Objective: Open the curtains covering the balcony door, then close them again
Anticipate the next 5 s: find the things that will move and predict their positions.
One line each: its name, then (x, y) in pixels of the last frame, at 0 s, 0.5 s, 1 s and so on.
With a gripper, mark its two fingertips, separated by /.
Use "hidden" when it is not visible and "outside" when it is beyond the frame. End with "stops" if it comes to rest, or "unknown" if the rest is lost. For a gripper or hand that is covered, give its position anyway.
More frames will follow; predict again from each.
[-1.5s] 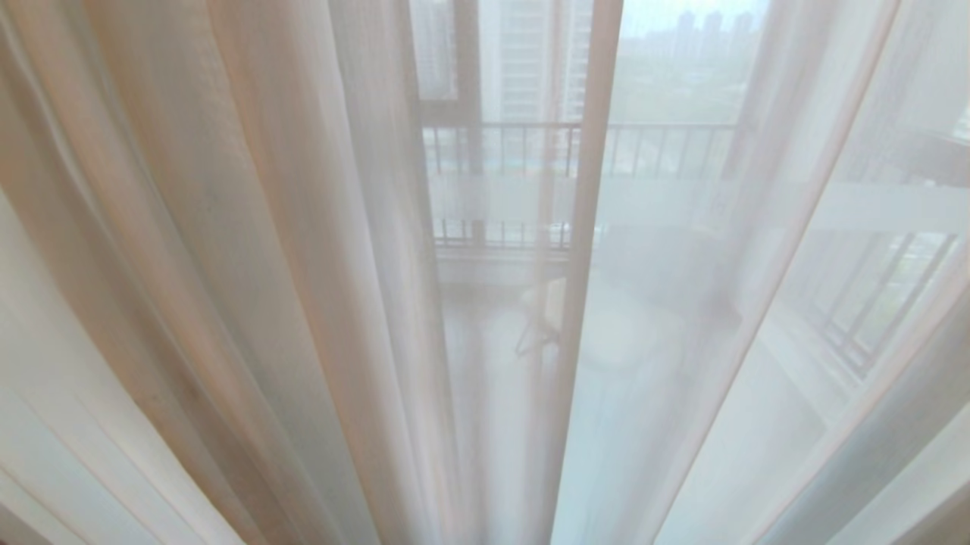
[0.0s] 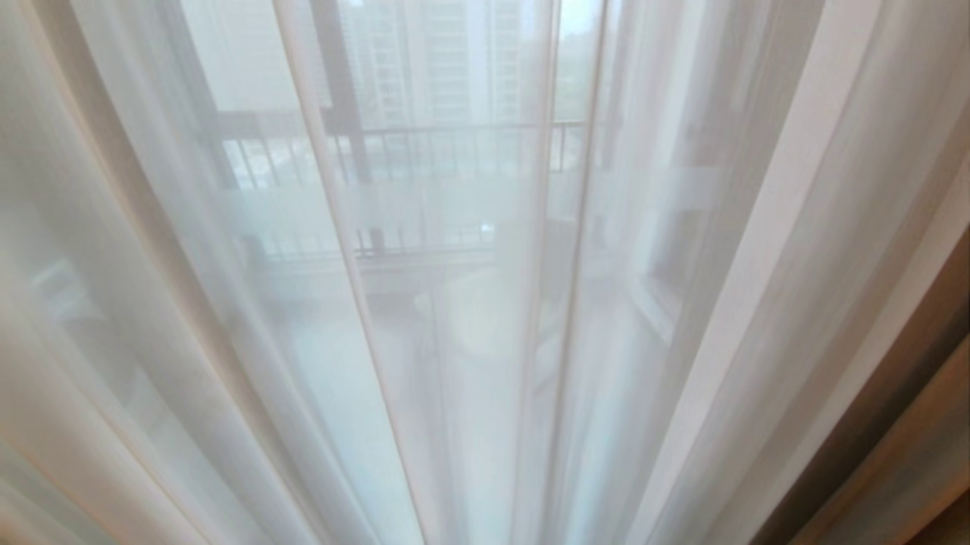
tan blackout curtain panel: (902, 454) (883, 397) (864, 341) (856, 318) stops

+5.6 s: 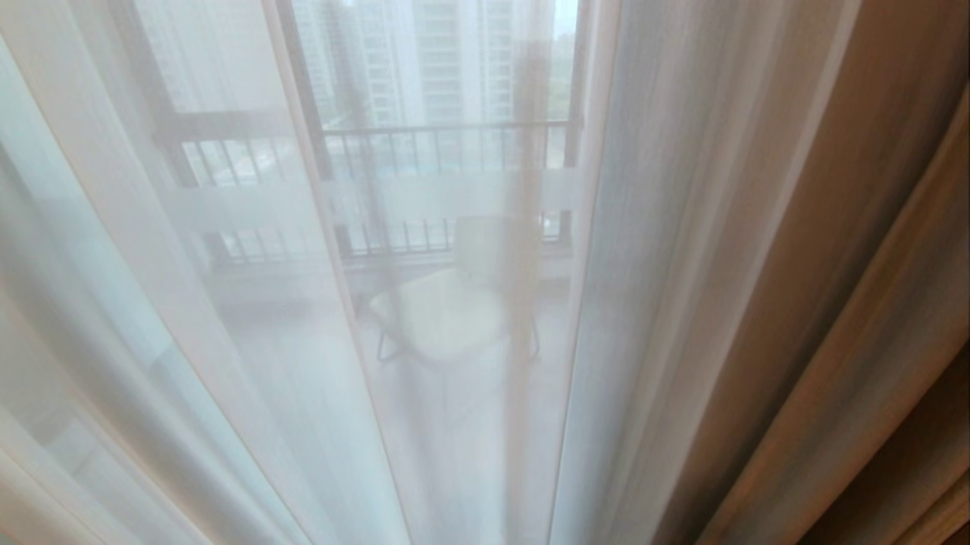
tan blackout curtain panel: (856, 318) (856, 318) (856, 318) (860, 319) (865, 322) (865, 322) (861, 320) (859, 317) (851, 311) (838, 303) (823, 299)
robot's right gripper: outside outside outside outside outside outside outside outside outside outside (779, 18)/(782, 18)

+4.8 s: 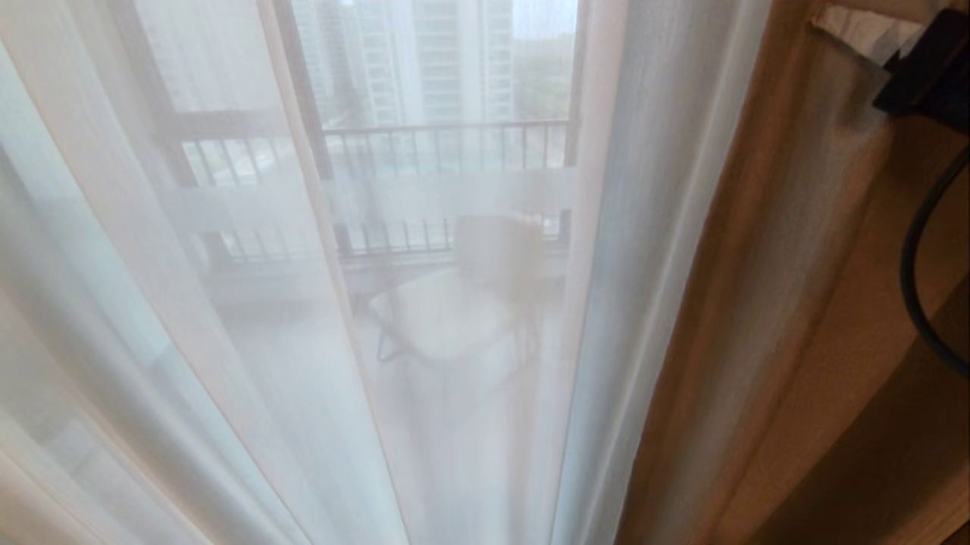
tan blackout curtain panel: (829, 298) (813, 299) (792, 293) (780, 289) (768, 285) (770, 284) (788, 285) (804, 290) (795, 287) (729, 277) (627, 264)
robot's right gripper: (822, 1)/(825, 1) (733, 30)/(737, 30) (663, 41)/(666, 41) (603, 59)/(606, 59) (581, 75)/(585, 75) (595, 72)/(599, 71) (679, 30)/(683, 30) (742, 6)/(750, 6) (740, 25)/(806, 25) (823, 112)/(911, 102) (946, 222)/outside

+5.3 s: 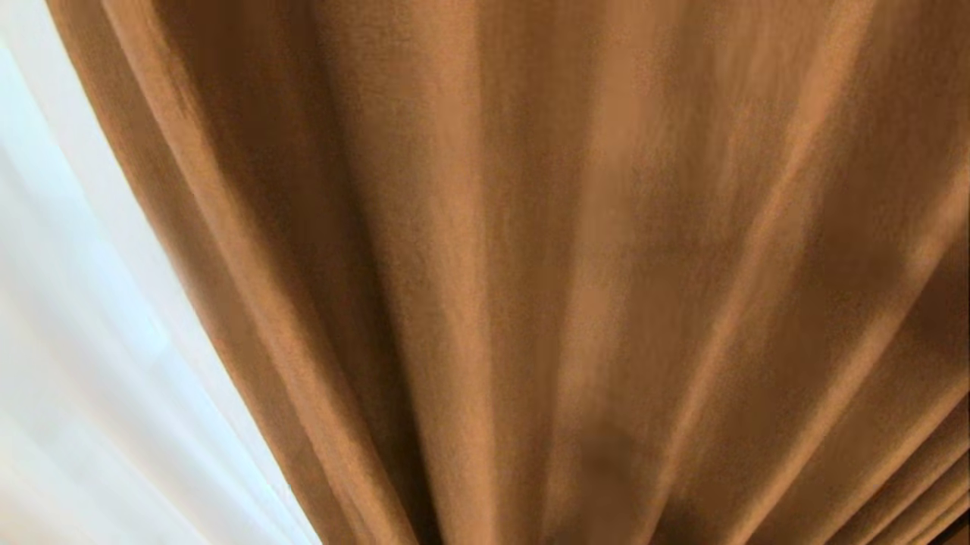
tan blackout curtain panel: (573, 257) (530, 255) (504, 264) (486, 268) (470, 272) (453, 272) (447, 272) (439, 272) (433, 272) (441, 272) (468, 272)

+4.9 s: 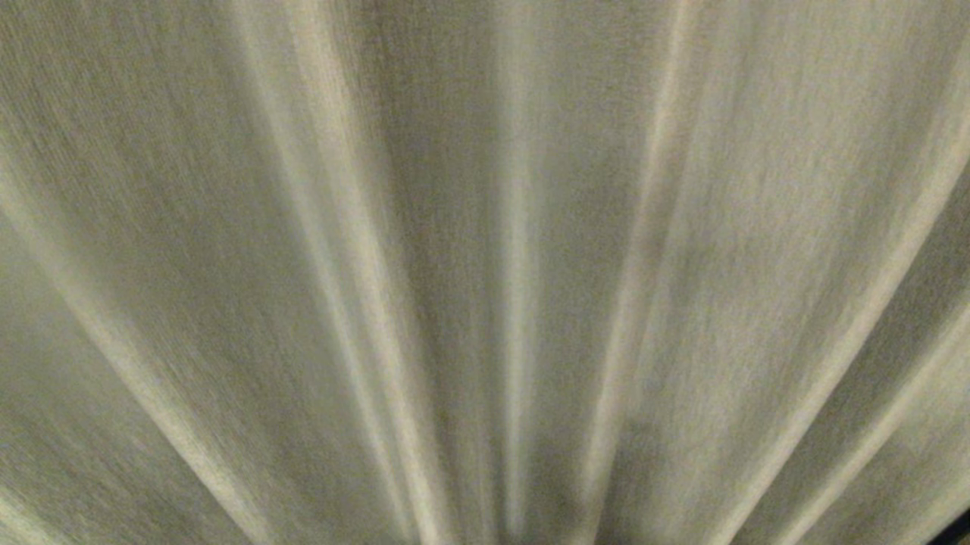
tan blackout curtain panel: (462, 272) (484, 272) (505, 272) (546, 269) (589, 264) (629, 261) (649, 262) (674, 265) (700, 268) (717, 269) (717, 269)
tan blackout curtain panel: hidden hidden hidden hidden hidden (145, 302) (165, 295) (187, 289) (210, 283) (224, 279) (224, 279)

